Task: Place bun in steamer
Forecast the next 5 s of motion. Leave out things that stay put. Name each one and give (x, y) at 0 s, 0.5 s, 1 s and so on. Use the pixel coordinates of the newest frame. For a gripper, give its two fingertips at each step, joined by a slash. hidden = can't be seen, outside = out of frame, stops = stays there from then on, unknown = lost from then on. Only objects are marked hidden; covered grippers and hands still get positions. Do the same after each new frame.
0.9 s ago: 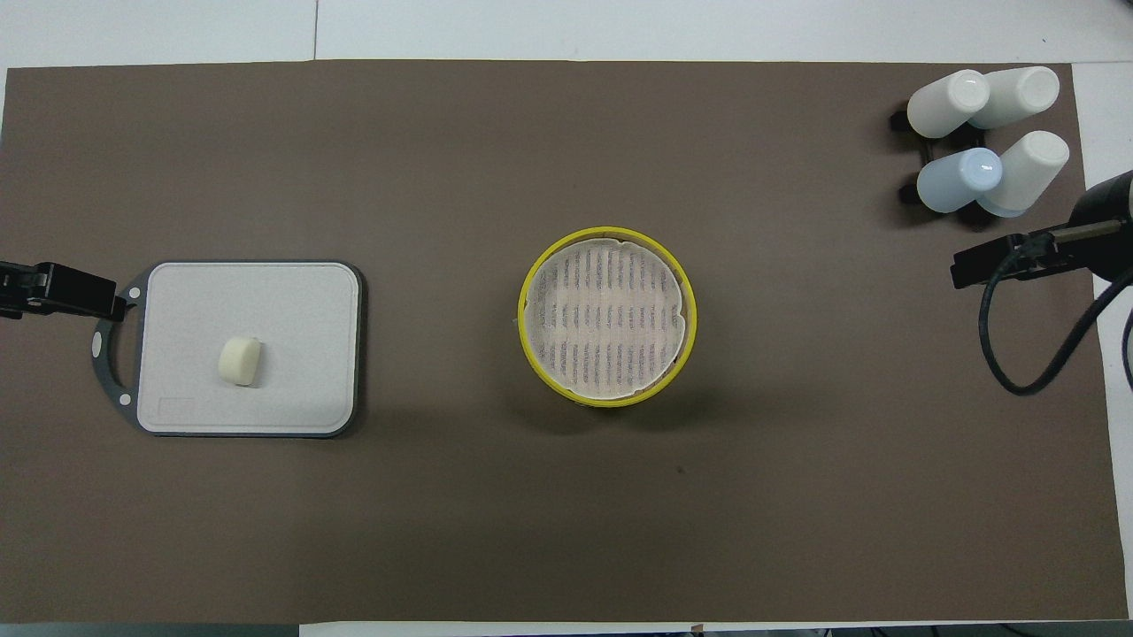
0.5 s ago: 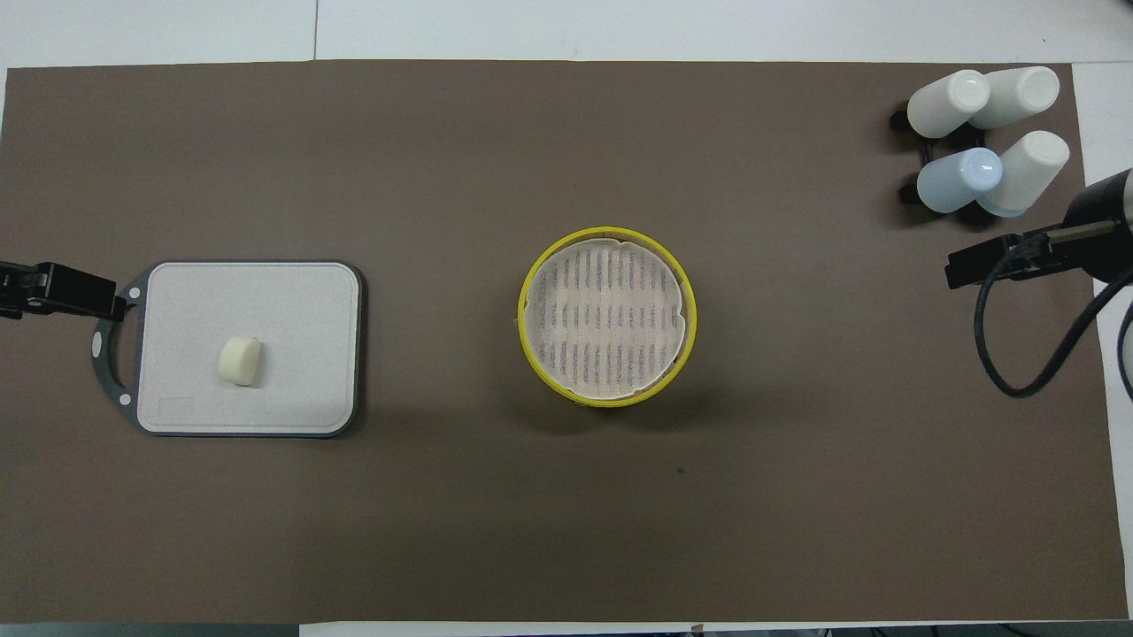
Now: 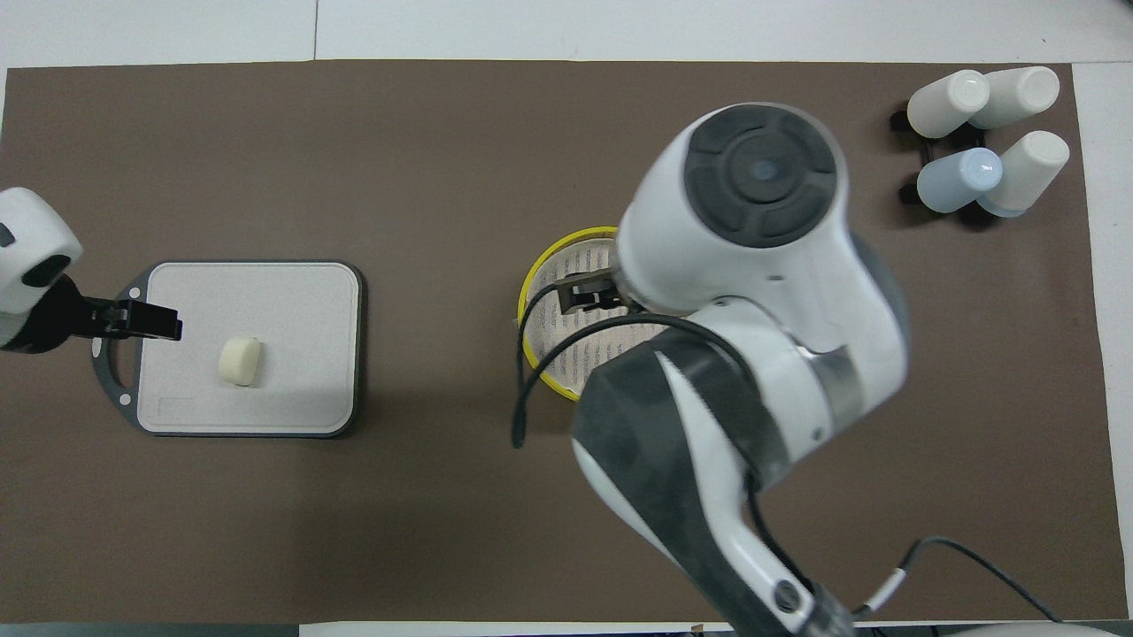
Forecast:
white bun: (239, 361) (239, 361) (239, 361) (232, 352) (227, 319) (374, 301) hidden hidden (558, 334) (558, 334) hidden
yellow-rimmed steamer lid: (607, 317) (607, 317) (607, 317) (611, 317) (741, 274) (964, 220) (987, 223) (993, 225) (975, 227) (803, 261) (641, 298)
robot's left gripper: (168, 326)/(86, 325) (264, 369)/(202, 357) (262, 364)/(225, 356) (241, 354)/(234, 353) (206, 306)/(197, 306) (466, 295)/(458, 297) (579, 329)/(570, 331) (596, 321)/(554, 338) (551, 291)/(488, 324) (446, 285)/(373, 314) (129, 300)/(36, 307)
robot's right gripper: (684, 285)/(600, 300) (561, 304)/(490, 311) (558, 322)/(497, 329) (529, 329)/(521, 330) (653, 276)/(646, 277) (911, 257)/(903, 261) (937, 266)/(931, 269) (932, 268)/(925, 272) (927, 268)/(921, 272) (728, 276)/(721, 278) (535, 315)/(528, 316)

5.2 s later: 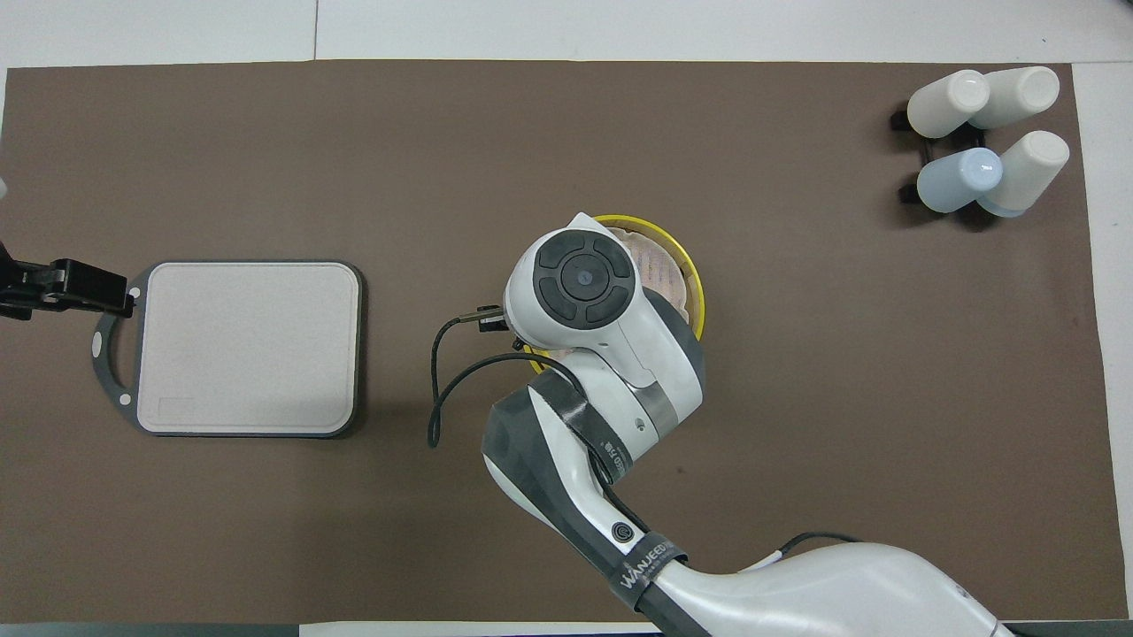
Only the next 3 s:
robot's left gripper: (121, 305)/(26, 309) (105, 313)/(7, 313) (91, 313)/outside stops
robot's right gripper: (532, 317)/(526, 318) (524, 326)/(518, 326) (531, 330)/(513, 331) (633, 272)/(557, 271) (957, 255)/(863, 257) (1013, 257)/(916, 262) (1031, 259)/(934, 264)

